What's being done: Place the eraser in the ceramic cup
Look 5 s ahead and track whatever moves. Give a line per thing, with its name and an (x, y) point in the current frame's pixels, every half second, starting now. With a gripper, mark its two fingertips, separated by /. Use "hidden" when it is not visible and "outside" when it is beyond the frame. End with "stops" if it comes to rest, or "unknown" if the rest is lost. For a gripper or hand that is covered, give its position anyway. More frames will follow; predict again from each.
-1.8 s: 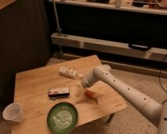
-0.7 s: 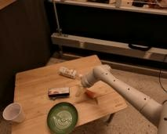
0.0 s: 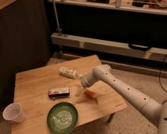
black whiteboard eraser: (59, 93) (59, 93) (59, 93) (59, 93) (59, 93) (59, 93) (59, 93) (61, 88) (64, 80) (59, 75) (52, 74)
robot's right gripper: (78, 79)/(77, 94) (70, 70)/(71, 86) (59, 73)/(61, 89) (54, 79)/(57, 95) (50, 82)/(53, 98) (49, 86)/(52, 101) (50, 90)/(51, 97) (53, 89)/(53, 90) (56, 79)/(56, 80) (50, 74)/(51, 75) (45, 75)/(45, 77)

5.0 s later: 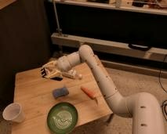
black whiteboard eraser: (52, 74) (43, 78) (35, 82) (27, 88) (21, 92) (17, 94) (17, 94) (16, 94) (13, 96) (8, 101) (3, 105)
robot's right gripper: (45, 75)/(45, 77) (36, 80)/(37, 81) (27, 87)/(28, 88) (18, 94)/(19, 95) (11, 99)/(12, 100) (10, 100)/(11, 100) (8, 100)/(9, 101) (7, 100)/(9, 101) (2, 102)/(4, 103) outside outside

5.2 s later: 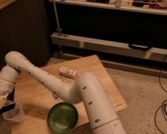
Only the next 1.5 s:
black whiteboard eraser: (1, 107) (1, 110) (3, 112) (5, 112)
robot's right gripper: outside outside outside outside/(5, 123)

